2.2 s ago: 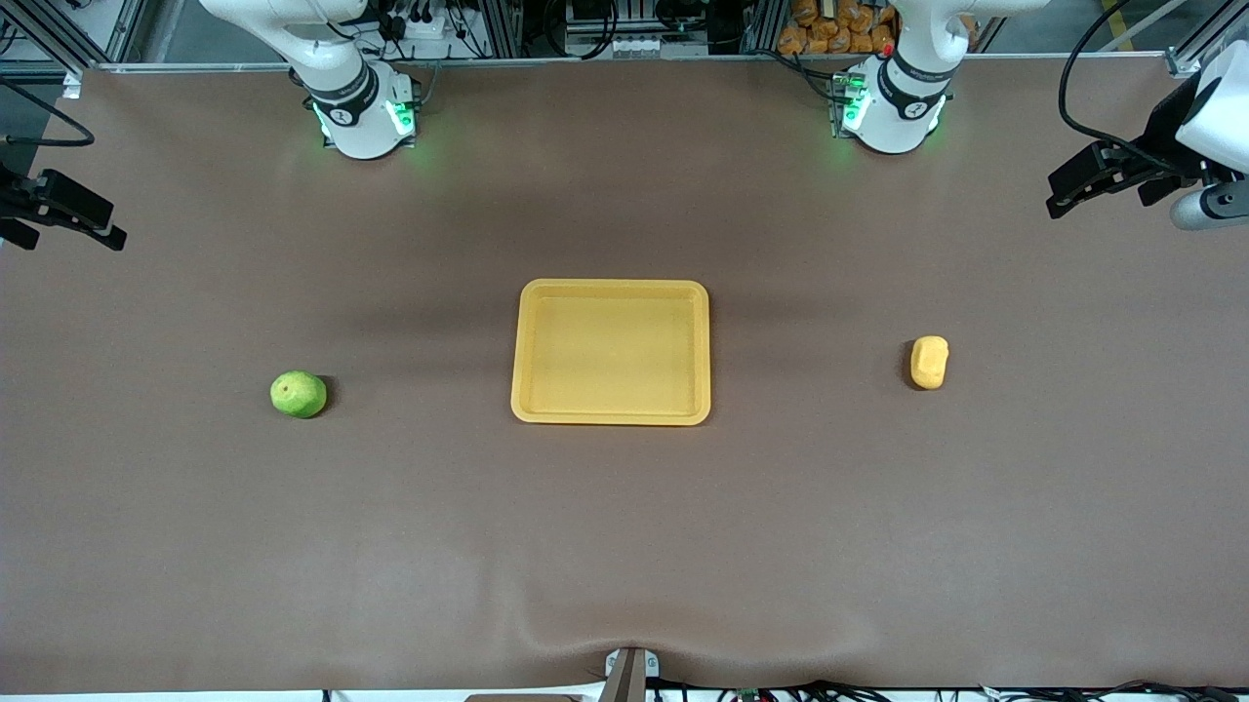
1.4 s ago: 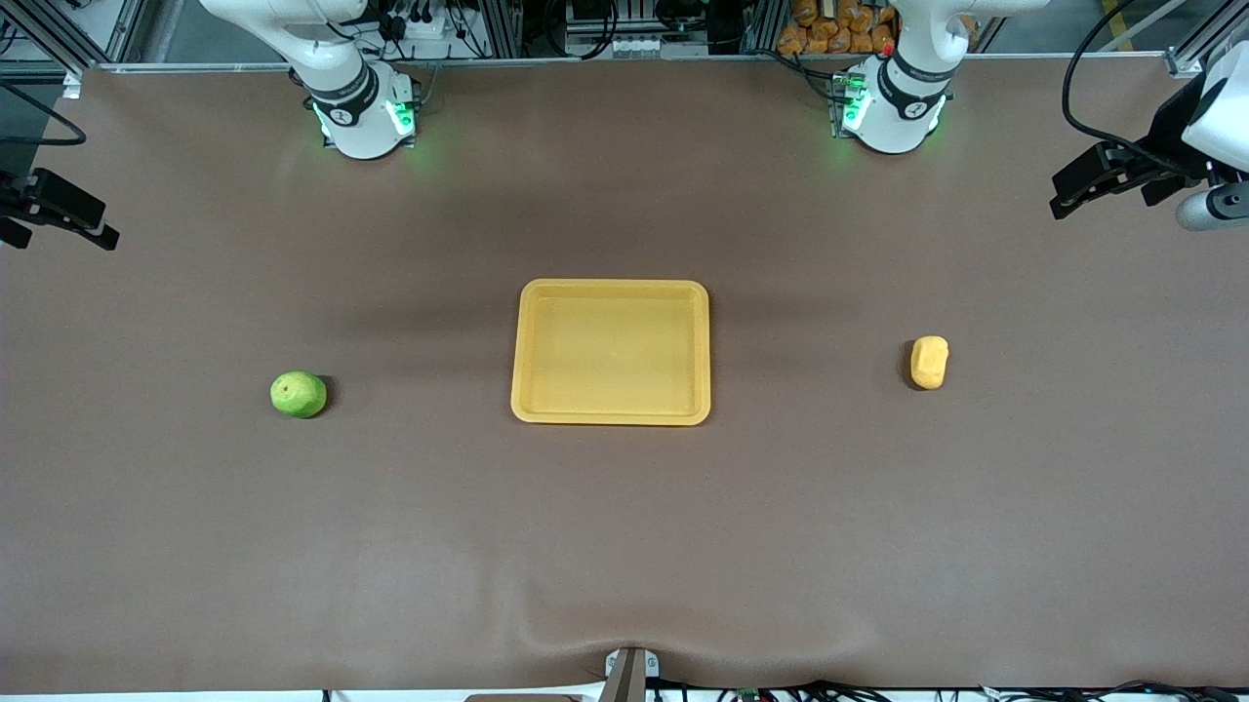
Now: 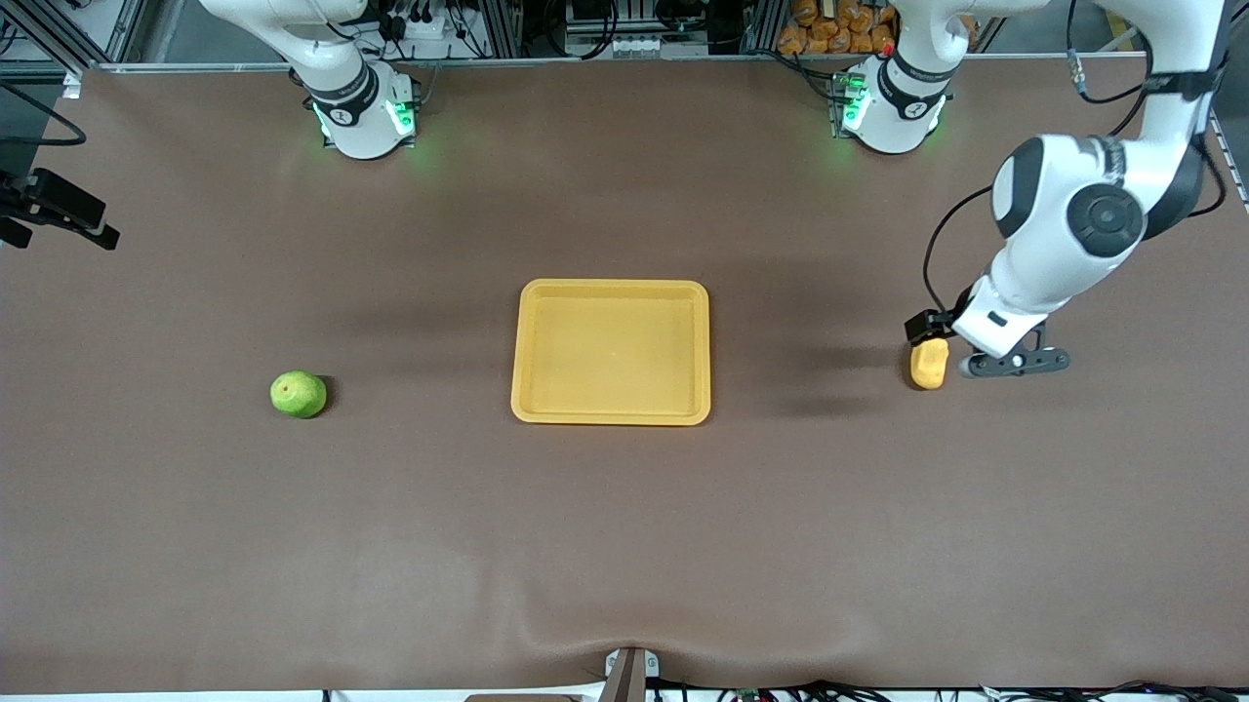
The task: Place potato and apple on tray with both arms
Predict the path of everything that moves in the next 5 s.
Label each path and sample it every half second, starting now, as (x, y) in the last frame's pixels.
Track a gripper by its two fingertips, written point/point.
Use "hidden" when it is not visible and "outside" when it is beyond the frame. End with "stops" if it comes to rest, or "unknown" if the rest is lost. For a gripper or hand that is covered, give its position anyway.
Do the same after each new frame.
robot's left gripper: (921, 345)/(980, 340) (907, 363)/(963, 362) (903, 368)/(953, 374) (908, 368)/(953, 376) (911, 369)/(940, 374) (885, 394)/(916, 402) (847, 395)/(880, 402) (755, 384)/(787, 390) (680, 355)/(709, 357) (664, 351)/(691, 353) (667, 357)/(698, 358)
robot's right gripper: (31, 241)/(112, 242) (28, 240)/(109, 242) (26, 240)/(107, 242) (30, 235)/(110, 237) (34, 230)/(114, 232) (34, 230)/(114, 232) (34, 230)/(114, 231) (55, 252)/(133, 253) (148, 329)/(217, 328) (215, 370)/(273, 370) (253, 388)/(307, 387)

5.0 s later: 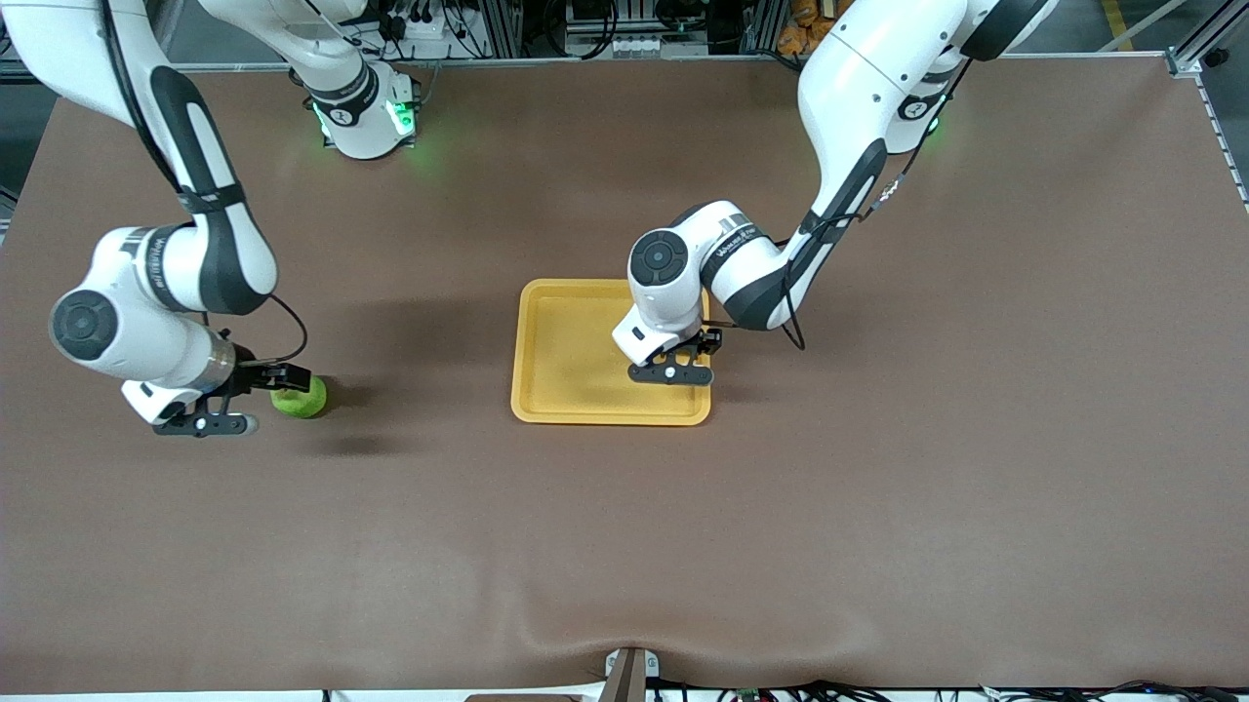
green apple: (299, 394) (299, 394) (299, 394) (299, 394) (299, 394) (300, 391) (302, 389) (390, 363) (496, 333) (546, 329) (557, 332)
robot's left gripper: (668, 356)/(697, 357) (671, 370)/(725, 368) (761, 375)/(826, 363) (903, 351)/(977, 334) (1006, 315)/(1089, 297) (1061, 296)/(1148, 282) (1069, 283)/(1159, 271) (1085, 249)/(1174, 238) (1067, 240)/(1155, 232) (1051, 238)/(1139, 233) (1045, 237)/(1132, 233)
robot's right gripper: (249, 388)/(303, 386) (278, 396)/(331, 393) (273, 394)/(326, 389) (252, 394)/(305, 388) (257, 390)/(309, 384) (272, 394)/(315, 389) (263, 391)/(311, 381) (389, 366)/(434, 346) (473, 331)/(517, 320) (531, 321)/(574, 316) (535, 325)/(576, 322)

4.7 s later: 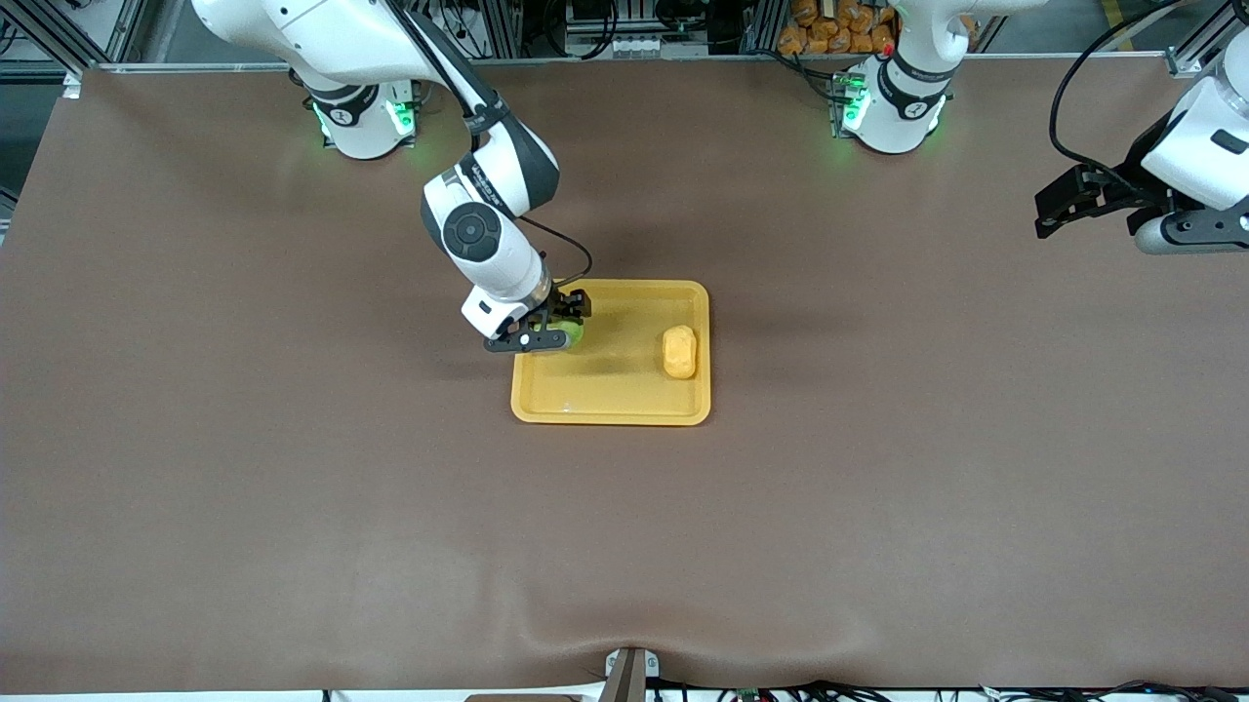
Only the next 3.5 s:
robot's right gripper: (536, 323)/(579, 319) (535, 326)/(577, 323) (526, 333)/(575, 332) (452, 345)/(505, 348) (307, 321)/(362, 326) (194, 282)/(256, 285) (74, 233)/(148, 235) (53, 217)/(130, 221)

